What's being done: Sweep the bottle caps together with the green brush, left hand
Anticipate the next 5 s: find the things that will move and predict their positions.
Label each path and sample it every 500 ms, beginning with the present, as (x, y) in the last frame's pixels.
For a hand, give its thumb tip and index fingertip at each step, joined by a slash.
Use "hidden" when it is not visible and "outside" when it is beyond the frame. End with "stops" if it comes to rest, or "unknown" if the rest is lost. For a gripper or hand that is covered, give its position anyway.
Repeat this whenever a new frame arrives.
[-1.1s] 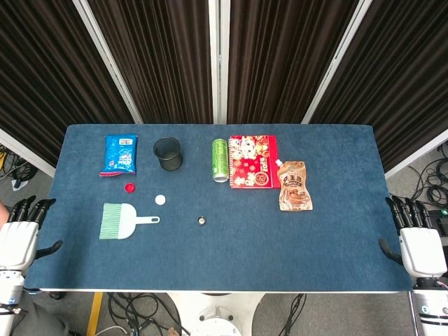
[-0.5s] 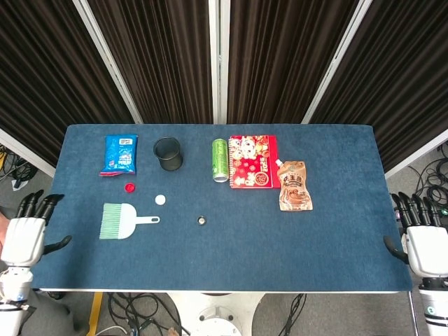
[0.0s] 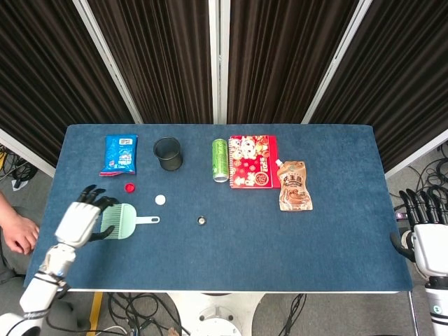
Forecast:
green brush: (125, 221) (125, 221) (125, 221) (125, 221) (126, 221) (130, 217) (126, 197) (130, 187) (142, 190) (161, 199) (167, 196)
left robot hand: (113, 227)/(119, 202) (138, 230)/(149, 206) (139, 226)/(150, 207) (139, 225)/(150, 209) (140, 225)/(150, 209) (141, 221)/(150, 205) (136, 196)/(138, 181) (140, 184)/(141, 170) (152, 186)/(154, 172) (172, 197)/(175, 183) (179, 194)/(181, 179)
right robot hand: (392, 234)/(401, 191) (391, 234)/(400, 191) (391, 234)/(401, 191) (394, 236)/(405, 192) (396, 237)/(407, 193) (397, 236)/(408, 193) (399, 235)/(410, 191) (401, 238)/(413, 195) (402, 242)/(417, 199) (404, 245)/(421, 201) (404, 245)/(422, 201)

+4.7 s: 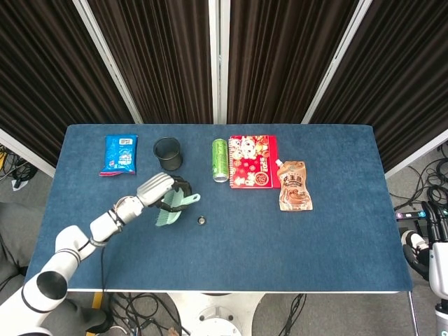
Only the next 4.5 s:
green brush: (174, 207) (162, 188) (175, 197) (193, 208) (196, 207) (201, 203) (208, 208) (195, 202) (157, 193) (137, 190)
white bottle cap: hidden (162, 202) hidden hidden (195, 222) stops
left robot hand: (186, 206)/(188, 192) (173, 183)/(174, 169) (187, 193)/(189, 180) (207, 206)/(210, 193) (209, 205)/(212, 191) (213, 199)/(216, 185) (220, 203)/(223, 189) (207, 199)/(209, 185) (167, 196)/(174, 181) (119, 198)/(123, 168)
right robot hand: (405, 246)/(423, 202) (403, 244)/(420, 200) (404, 244)/(422, 200) (415, 250)/(427, 201) (422, 253)/(429, 200) (423, 252)/(431, 199) (425, 252)/(436, 200) (423, 251)/(433, 199) (410, 243)/(423, 196) (398, 238)/(412, 195)
human hand on the right: outside outside outside outside (50, 316)/(61, 333) outside outside (48, 316)/(59, 333) (51, 313)/(63, 329) (55, 309)/(68, 324)

